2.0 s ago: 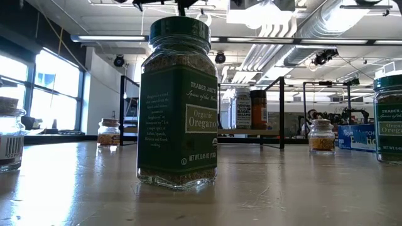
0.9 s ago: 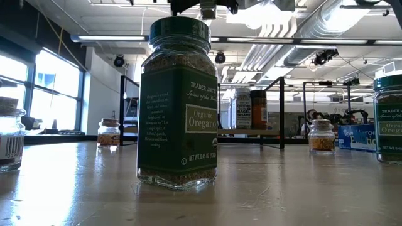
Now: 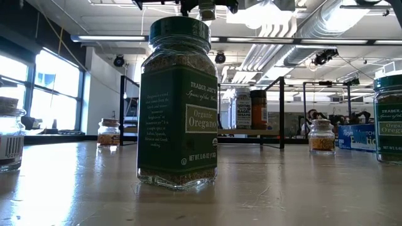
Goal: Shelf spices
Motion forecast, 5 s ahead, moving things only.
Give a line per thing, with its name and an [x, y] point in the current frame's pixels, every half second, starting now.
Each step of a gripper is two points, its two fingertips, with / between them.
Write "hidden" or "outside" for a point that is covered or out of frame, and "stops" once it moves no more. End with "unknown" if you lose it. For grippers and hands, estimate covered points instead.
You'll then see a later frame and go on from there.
green oregano jar: [207, 6] [210, 8] [205, 33] [217, 97] [218, 108] [216, 111] [216, 113] [217, 113] [221, 113] stops
robot's left gripper: outside outside [211, 26]/[212, 18] [222, 88]/[224, 84] [223, 102]/[225, 99] [220, 91]/[222, 87] [201, 107]/[204, 104] [208, 119]/[208, 118] [214, 121]/[214, 121] [196, 104]/[196, 104] [172, 33]/[172, 33]
robot's right gripper: outside/[207, 1] [210, 0]/[213, 15] [242, 18]/[248, 28] outside/[261, 11] outside/[266, 9] outside/[266, 9] outside/[266, 9] outside/[265, 8] outside/[266, 8] outside/[265, 7] [255, 7]/[259, 19]

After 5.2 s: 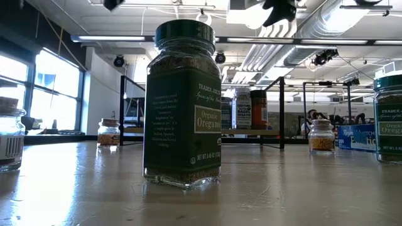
green oregano jar: [183, 105] [183, 105] [176, 106] [160, 108] [145, 111] [128, 122] [112, 140] [110, 144] [117, 142] [143, 134] [170, 109]
robot's left gripper: outside outside [117, 15]/outside [160, 90]/[200, 44] [149, 102]/[172, 82] [127, 78]/[138, 60] [66, 110]/[104, 109] [74, 117]/[122, 119] [78, 136]/[120, 141] [121, 153]/[148, 152] [161, 93]/[179, 89]
robot's right gripper: [264, 10]/[264, 26] outside/[294, 13] outside/[298, 11] outside/[302, 14] outside/[303, 15] outside/[303, 15] outside/[301, 15] outside/[301, 14] outside/[302, 15] outside/[304, 13] outside/[299, 8]

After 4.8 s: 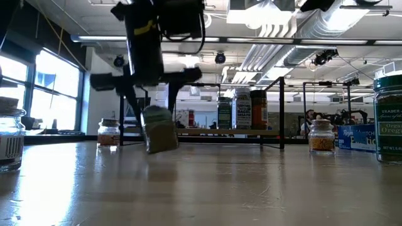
green oregano jar: [159, 129] [185, 93] [205, 91] [212, 105] [215, 111] [218, 111] [222, 111] stops
robot's left gripper: [144, 128]/[167, 125] [177, 67]/[191, 64] [202, 80]/[214, 78] [215, 88]/[228, 87] [198, 68]/[207, 67] [193, 113]/[194, 113] [214, 102]/[214, 102] [209, 107]/[209, 107] [218, 110]/[218, 110] [222, 108]/[222, 108] [221, 104]/[221, 104]
robot's right gripper: outside/[302, 11] outside/[292, 5] outside/[285, 8] outside/[285, 12] outside/[286, 11] outside/[287, 12] outside/[287, 14] stops

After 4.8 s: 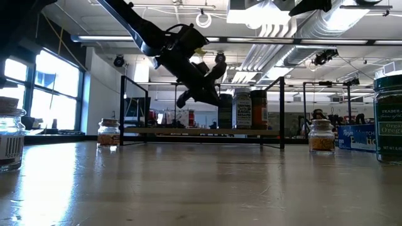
green oregano jar: hidden hidden hidden hidden hidden hidden hidden [162, 87] [205, 108] [219, 109] [219, 109]
robot's left gripper: [221, 105]/[221, 105] [215, 85]/[215, 85] [105, 11]/[107, 9] outside outside outside [7, 35]/[1, 21] [165, 75]/[170, 71] [200, 96]/[201, 96] [214, 94]/[213, 97] [203, 78]/[208, 78]
robot's right gripper: [283, 1]/[289, 15] [282, 1]/[288, 15] [272, 11]/[274, 22] [266, 17]/[265, 28] [268, 16]/[267, 27] [268, 16]/[267, 27] [268, 16]/[267, 26] [277, 9]/[278, 20] [283, 13]/[287, 27] [283, 16]/[288, 28] [283, 17]/[289, 29]

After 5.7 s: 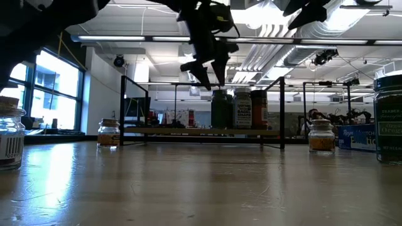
robot's left gripper: [209, 89]/[222, 85] [217, 94]/[220, 92] [219, 92]/[220, 91] [203, 82]/[207, 80] [213, 114]/[214, 114] [211, 113]/[211, 113] [210, 93]/[210, 93] [226, 95]/[227, 95] [219, 100]/[219, 100] [212, 98]/[212, 98] [214, 95]/[214, 95]
robot's right gripper: [283, 18]/[288, 29] [287, 20]/[291, 31] [287, 20]/[292, 31] [287, 20]/[292, 31] [292, 22]/[297, 33] [292, 21]/[298, 33] [292, 21]/[298, 33] [292, 22]/[298, 34] [293, 22]/[299, 34] stops

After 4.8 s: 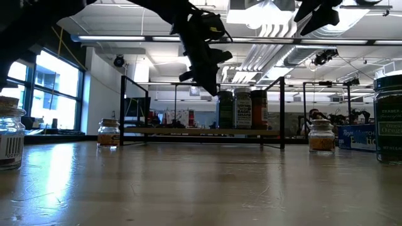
green oregano jar: [393, 119] [393, 119] [393, 119] [393, 119] [393, 119] [392, 119] [357, 117] [274, 115] [192, 112] [203, 118] [210, 122]
robot's left gripper: [215, 95]/[215, 95] [208, 93]/[208, 93] [207, 70]/[207, 70] [193, 40]/[193, 40] [147, 32]/[147, 32] [135, 22]/[135, 22] [139, 20]/[139, 20] [145, 23]/[145, 23] [137, 29]/[137, 29] [132, 31]/[132, 31] [138, 32]/[134, 23]
robot's right gripper: [295, 23]/[301, 35] [295, 23]/[301, 35] outside/[321, 11] [366, 2]/[358, 29] [401, 43]/[399, 58] outside [383, 88]/[391, 98] [253, 63]/[257, 72] [207, 98]/[208, 103] [211, 99]/[212, 104] [242, 43]/[243, 52]

